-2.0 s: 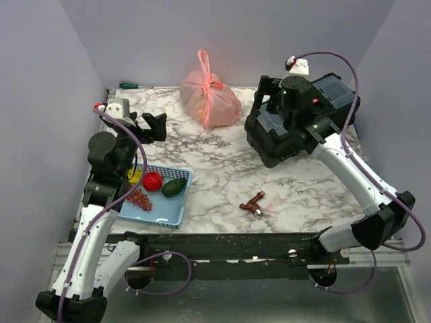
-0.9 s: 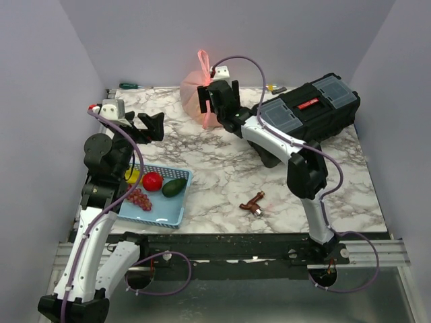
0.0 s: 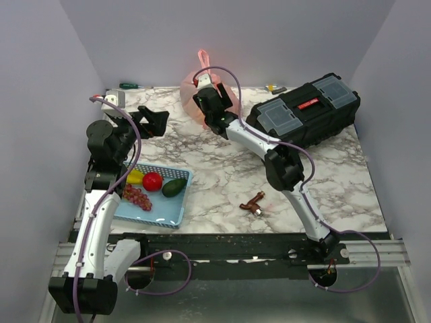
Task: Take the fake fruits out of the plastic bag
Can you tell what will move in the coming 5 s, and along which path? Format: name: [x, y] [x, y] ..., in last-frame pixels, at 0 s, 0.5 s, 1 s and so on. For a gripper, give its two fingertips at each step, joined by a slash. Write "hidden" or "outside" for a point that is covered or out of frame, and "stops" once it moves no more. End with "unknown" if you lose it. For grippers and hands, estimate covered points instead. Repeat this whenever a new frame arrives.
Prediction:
pink plastic bag: [210, 98] [209, 99] [208, 113] [210, 141] [213, 158] [214, 159] [214, 159] [215, 157] [214, 156] [215, 158] [215, 162]
robot's left gripper: [144, 111]/[167, 111] [150, 112]/[171, 112] [152, 113]/[173, 112] [160, 115]/[179, 111] [196, 130]/[213, 133] [185, 125]/[207, 130] [188, 127]/[208, 132] [195, 130]/[210, 135] [204, 136]/[210, 138] [205, 146]/[217, 149] [207, 146]/[216, 148]
robot's right gripper: [209, 103]/[224, 97] [211, 110]/[214, 109] [207, 129]/[207, 129] [219, 157]/[219, 157] [231, 173]/[231, 173] [222, 167]/[236, 162] [217, 158]/[228, 154] [225, 154]/[225, 154] [224, 151]/[224, 151] [222, 150]/[222, 150] [221, 157]/[221, 157]

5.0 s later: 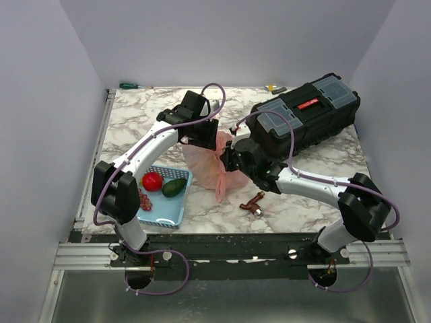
robot's left gripper: [207, 146]/[216, 148] [212, 149]/[221, 151] [217, 150]/[217, 150] [216, 147]/[217, 147] [211, 144]/[213, 145] [211, 151]/[224, 155] [218, 153]/[218, 153] [204, 142]/[204, 142] stops
robot's right gripper: [221, 156]/[221, 156] [223, 158]/[223, 158] [219, 159]/[225, 158] [220, 150]/[225, 150] [229, 154]/[229, 154] [226, 155]/[226, 155] [225, 155]/[225, 155] [235, 152]/[235, 152] [236, 156]/[242, 154] [223, 160]/[237, 154] [236, 157]/[244, 156]

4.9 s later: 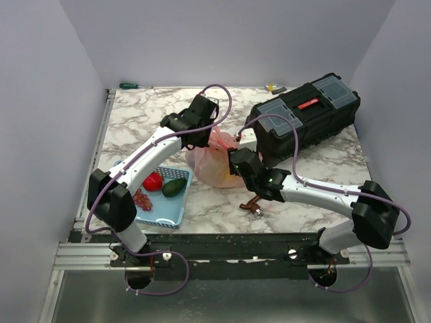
robot's left gripper: [202, 142]/[202, 142] [199, 140]/[199, 140] [193, 135]/[211, 140] [202, 139]/[224, 150] [209, 144]/[212, 146] [199, 138]/[200, 138] [193, 141]/[194, 141] [193, 147]/[193, 147] [194, 146]/[194, 146] [191, 144]/[192, 144] [191, 143]/[191, 143]
robot's right gripper: [233, 158]/[245, 156] [244, 157]/[244, 157] [239, 158]/[239, 158] [237, 159]/[237, 159] [236, 160]/[236, 160] [247, 165]/[247, 165] [241, 161]/[242, 160] [236, 163]/[249, 159] [226, 162]/[238, 153] [226, 172]/[241, 160] [226, 162]/[245, 154]

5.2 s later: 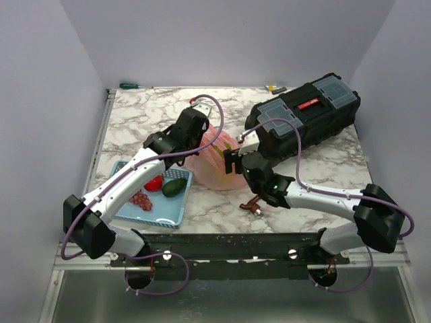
pink plastic bag: [217, 160] [220, 155] [222, 155] [223, 154] [223, 154] [221, 154] [221, 154] [221, 154] [223, 163] [222, 161] [215, 127]
green fake apple: [222, 150] hidden hidden [228, 152] [229, 154] [228, 154] [228, 154] hidden [224, 164] [223, 160] hidden
red fake apple: hidden hidden hidden hidden hidden hidden hidden hidden [209, 158] [208, 156] [201, 127]
yellow-orange fake fruit: [228, 175] [230, 172] [231, 175] [231, 177] [232, 177] [232, 177] [232, 177] [232, 177] [233, 182] [230, 184] [223, 153]
robot's left gripper: [191, 143]/[191, 143] [180, 139]/[181, 139] [178, 135]/[179, 135] [181, 137]/[194, 141] [186, 141]/[209, 158] [203, 142]/[216, 162] [208, 127]/[213, 144] [219, 125]/[219, 126] [206, 134]/[206, 134] [202, 138]/[202, 138] [184, 90]/[184, 90]
robot's right gripper: [226, 154]/[246, 148] [251, 138]/[251, 138] [249, 140]/[250, 140] [240, 149]/[251, 146] [239, 151]/[255, 146] [242, 153]/[258, 148] [243, 153]/[259, 148] [245, 141]/[261, 137] [229, 148]/[245, 141] [227, 136]/[232, 135] [239, 77]/[239, 77]

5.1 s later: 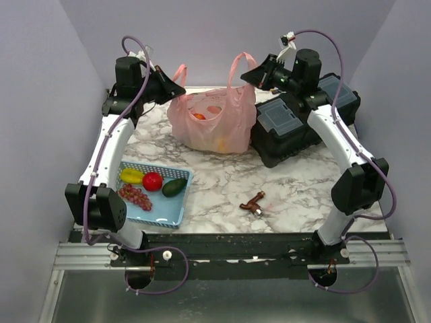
pink plastic bag: [213, 117] [203, 143] [201, 148] stops
green fake apple: hidden [197, 150] [194, 157] [192, 157] [190, 157] [190, 156] hidden hidden hidden hidden [188, 156]
yellow-orange fake fruit: [222, 144] [210, 157] [210, 160] [210, 159] [210, 159] [210, 158] hidden hidden hidden hidden [207, 157]
robot's left gripper: [184, 90]/[184, 90] [169, 145]/[174, 142] [162, 158]/[181, 156] [190, 183]/[204, 189] [171, 163]/[193, 161] [170, 165]/[182, 164] [171, 177]/[185, 174] [151, 150]/[151, 150] [142, 142]/[143, 142] [133, 153]/[157, 150] [154, 164]/[177, 165]
robot's right gripper: [241, 78]/[241, 78] [222, 162]/[223, 161] [224, 160]/[227, 158] [223, 161]/[233, 155] [217, 154]/[230, 140] [218, 162]/[219, 161] [221, 171]/[222, 170] [236, 158]/[236, 158] [228, 173]/[229, 173] [224, 168]/[234, 161] [215, 162]/[235, 160]

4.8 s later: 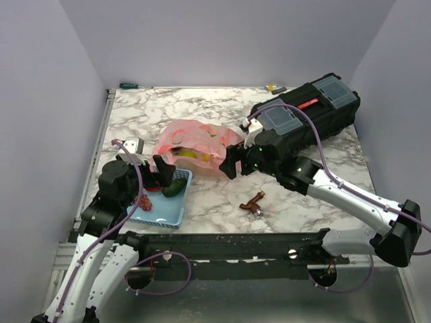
pink plastic bag: [198, 147] [199, 147] [200, 147] [199, 147] [198, 116] [196, 140] [194, 153] [194, 153] [194, 153] [196, 153] [201, 152]
green fake apple: [188, 156] [188, 156] [188, 156] hidden hidden [199, 145] [185, 161] [185, 161] [185, 161] hidden [205, 154]
red fake apple: hidden hidden hidden hidden [212, 108] [191, 135] hidden hidden hidden hidden hidden
yellow-orange fake fruit: [207, 157] [207, 157] [207, 157] hidden hidden [209, 151] [203, 166] stops
robot's left gripper: [150, 164]/[174, 165] [150, 163]/[174, 165] [141, 167]/[166, 163] [158, 159]/[158, 159] [154, 92]/[155, 92] [152, 105]/[152, 105] [135, 153]/[147, 153] [162, 167]/[182, 176] [187, 169]/[204, 176] [197, 160]/[208, 163] [197, 154]/[207, 155]
robot's right gripper: [220, 166]/[238, 158] [219, 167]/[235, 175] [214, 158]/[227, 176] [217, 169]/[217, 169] [220, 104]/[220, 104] [219, 136]/[219, 136] [227, 169]/[228, 169] [227, 170]/[229, 169] [227, 171]/[227, 171] [227, 171]/[227, 171] [228, 168]/[228, 168]

